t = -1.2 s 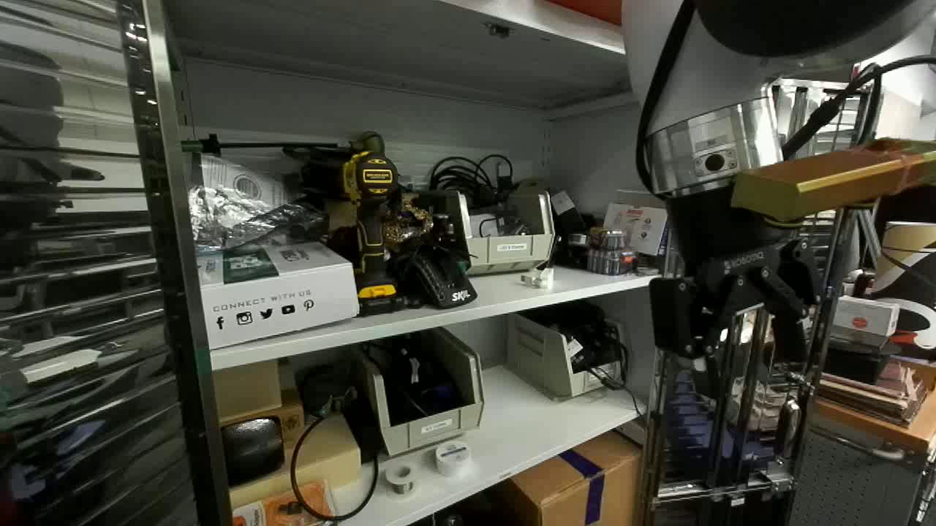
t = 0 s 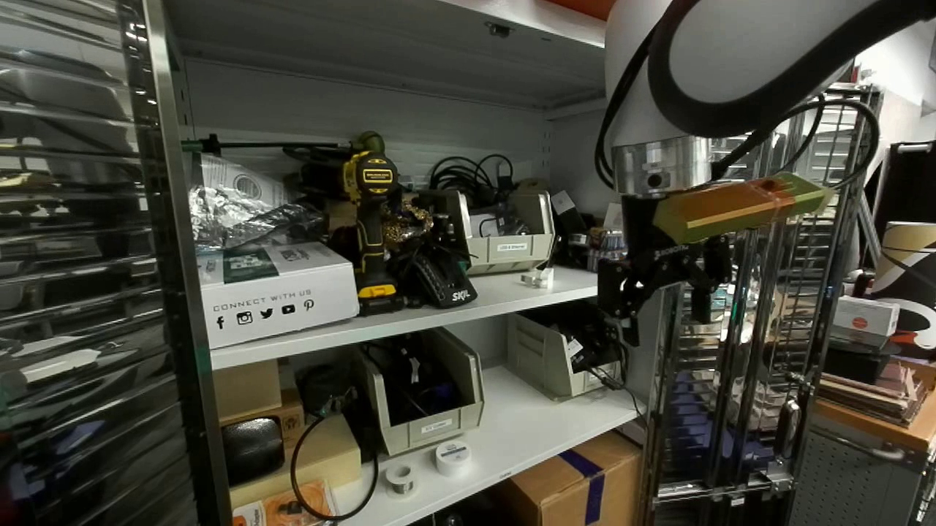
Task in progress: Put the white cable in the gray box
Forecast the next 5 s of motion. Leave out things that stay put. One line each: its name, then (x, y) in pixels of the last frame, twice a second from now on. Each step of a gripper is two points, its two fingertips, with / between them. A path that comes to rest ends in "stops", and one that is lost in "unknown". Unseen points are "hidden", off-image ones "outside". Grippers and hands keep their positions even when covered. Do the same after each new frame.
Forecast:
white cable: (538, 278) (538, 278) (538, 278) (538, 278) (538, 278) (538, 278) (538, 278) (544, 266) (548, 256) (542, 253) (537, 242)
gripper: (699, 320)/(636, 342) (651, 299)/(594, 308) (589, 279)/(541, 284) (563, 262)/(518, 267) (578, 265)/(534, 270) (577, 278)/(534, 284) (559, 284)/(534, 285) (555, 281)/(546, 281) (565, 267)/(555, 267) (552, 262)/(543, 262) (547, 250)/(537, 250)

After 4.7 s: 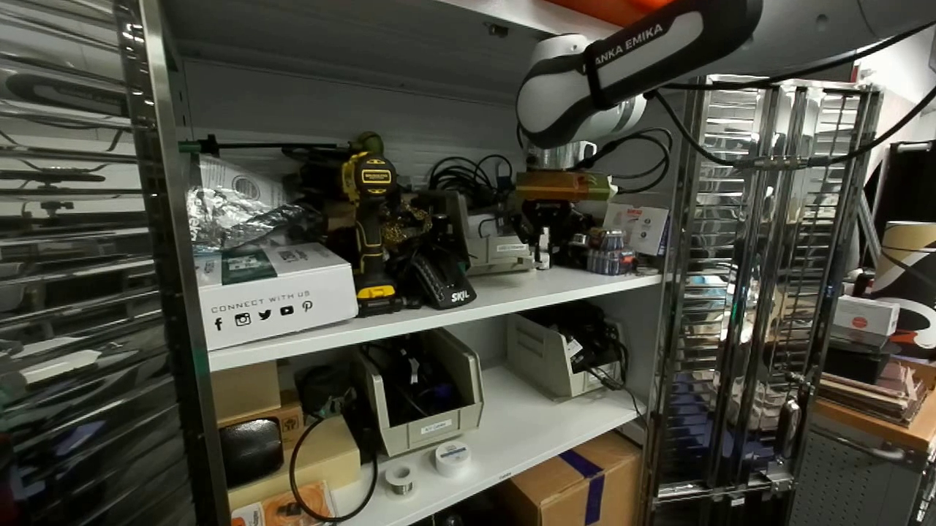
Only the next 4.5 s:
white cable: (540, 251) (536, 238) (537, 238) hidden hidden hidden (490, 225) stops
gripper: (549, 263)/(540, 263) (549, 238)/(539, 239) (560, 233)/(550, 233) (544, 216)/(535, 214) (524, 210)/(516, 208) (501, 223)/(490, 220) (520, 205)/(486, 199) (522, 218)/(481, 215) (532, 238)/(486, 236) (571, 257)/(512, 253)

